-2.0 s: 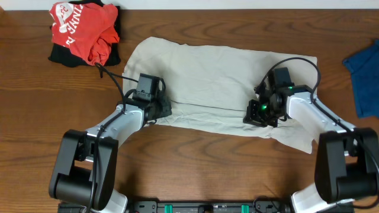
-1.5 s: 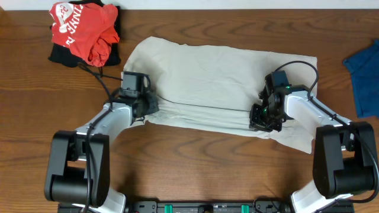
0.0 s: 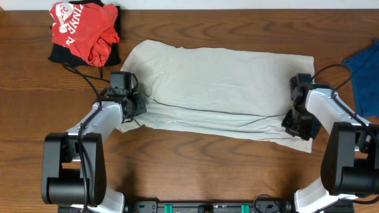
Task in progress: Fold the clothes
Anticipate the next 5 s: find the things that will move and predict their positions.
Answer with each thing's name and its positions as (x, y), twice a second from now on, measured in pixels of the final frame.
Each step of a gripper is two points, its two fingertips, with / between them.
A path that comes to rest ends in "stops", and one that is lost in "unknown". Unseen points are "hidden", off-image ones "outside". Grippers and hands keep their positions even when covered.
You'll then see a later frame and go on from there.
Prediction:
light grey t-shirt: (217, 92) (216, 92) (216, 92) (216, 92) (216, 92) (216, 93) (219, 95) (222, 97) (224, 97) stops
robot's left gripper: (135, 106)/(138, 105) (134, 106)/(137, 105) (132, 106)/(136, 105) (131, 106)/(135, 105) (130, 105)/(134, 104) (130, 105)/(134, 104) (130, 106)/(134, 105) (131, 115)/(133, 114) (134, 128)/(136, 126) (127, 127)/(137, 119) (118, 105)/(137, 93)
robot's right gripper: (295, 136)/(303, 139) (304, 134)/(309, 136) (316, 133)/(316, 133) (326, 128)/(326, 128) (281, 102)/(281, 102) (276, 120)/(276, 120) (286, 130)/(286, 130) (299, 132)/(301, 133) (303, 126)/(307, 128) (307, 121)/(315, 125) (298, 89)/(324, 102)

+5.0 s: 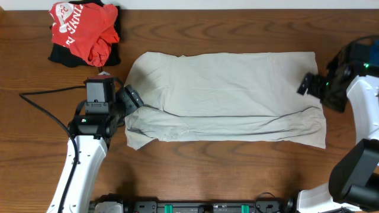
robot's left gripper: (118, 105)/(137, 93) (114, 68)/(139, 58) (121, 54)/(145, 45) (129, 47)/(152, 40) (135, 56)/(156, 51) (136, 58)/(157, 52) (137, 58)/(158, 53) (138, 60)/(159, 55) (138, 60)/(159, 55) (138, 60)/(159, 55) (141, 59)/(155, 56)
robot's right gripper: (298, 89)/(324, 102) (303, 61)/(329, 71) (311, 30)/(339, 38) (300, 40)/(327, 44) (297, 50)/(323, 53) (298, 57)/(324, 60) (299, 55)/(325, 56) (296, 56)/(321, 58) (294, 54)/(318, 55) (293, 55)/(316, 55) (294, 56)/(313, 55)

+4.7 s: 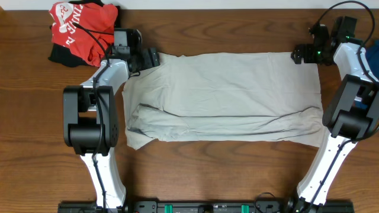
robot's left gripper: (139, 60)/(158, 55) (143, 58)/(154, 55) (142, 56)/(151, 54) (134, 51)/(154, 47) (136, 55)/(156, 51) (142, 54)/(153, 53) (148, 54)/(149, 54) (147, 54)/(148, 54) (147, 64)/(148, 64) (144, 54)/(145, 54) (144, 69)/(145, 69)
robot's right gripper: (292, 55)/(316, 55) (295, 56)/(312, 55) (298, 57)/(308, 57) (298, 57)/(308, 57) (298, 58)/(308, 57) (300, 59)/(305, 58) (302, 59)/(302, 59) (302, 60)/(302, 60) (301, 66)/(301, 66) (306, 60)/(306, 60) (304, 71)/(304, 71)

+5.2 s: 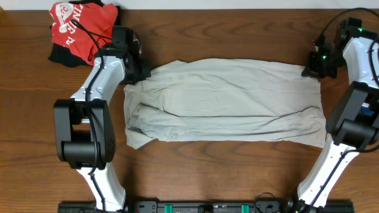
light grey t-shirt: (225, 102) (225, 107) (225, 111) stops
robot's left gripper: (144, 73)/(145, 73) (141, 83)/(142, 83) (136, 88)/(137, 87) (122, 91)/(125, 91) (116, 88)/(128, 86) (123, 67)/(147, 65) (135, 74)/(157, 74) (146, 76)/(167, 78) (148, 77)/(162, 79) (148, 79)/(155, 80) (151, 80)/(151, 80)
robot's right gripper: (303, 74)/(303, 74) (308, 83)/(308, 83) (317, 87)/(317, 87) (322, 90)/(322, 90) (312, 90)/(341, 98) (303, 87)/(332, 94) (293, 85)/(321, 90) stops

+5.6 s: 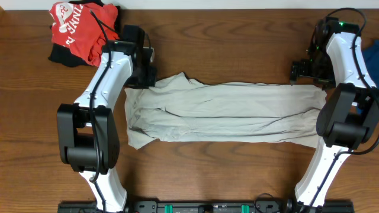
robot's left gripper: (149, 84)/(149, 84) (147, 95)/(148, 95) (137, 99)/(137, 99) (135, 102)/(136, 102) (135, 101)/(136, 101) (132, 99)/(139, 99) (132, 98)/(139, 99) (132, 98)/(139, 99) (132, 97)/(139, 98) (132, 97)/(139, 97) (135, 98)/(137, 98)
robot's right gripper: (293, 84)/(321, 89) (293, 87)/(321, 91) (297, 86)/(324, 90) (279, 81)/(304, 85) (231, 70)/(250, 68) (222, 89)/(239, 84) (222, 95)/(231, 91) (225, 94)/(226, 94) (219, 92)/(227, 87) (222, 102)/(228, 98) (228, 103)/(228, 103)

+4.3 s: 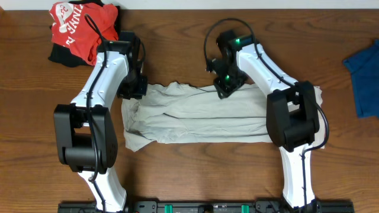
light grey t-shirt: (223, 114) (223, 114) (225, 116) (225, 116) (225, 116) (225, 116) (225, 116) (225, 116) (225, 116) (228, 116) (237, 115)
robot's left gripper: (132, 97)/(139, 98) (134, 97)/(138, 97) (138, 102)/(139, 102) (138, 102)/(141, 102) (150, 102)/(152, 102) (173, 103)/(174, 103) (177, 100)/(179, 100) (180, 103)/(182, 103) (179, 110)/(181, 110) (167, 111)/(169, 111) (155, 109)/(157, 109)
robot's right gripper: (220, 98)/(227, 93) (226, 100)/(226, 100) (230, 107)/(231, 107) (227, 113)/(234, 109) (228, 108)/(228, 108) (215, 105)/(215, 105) (221, 111)/(232, 108) (228, 108)/(240, 105) (223, 102)/(223, 102) (234, 112)/(234, 112) (249, 109)/(249, 109)

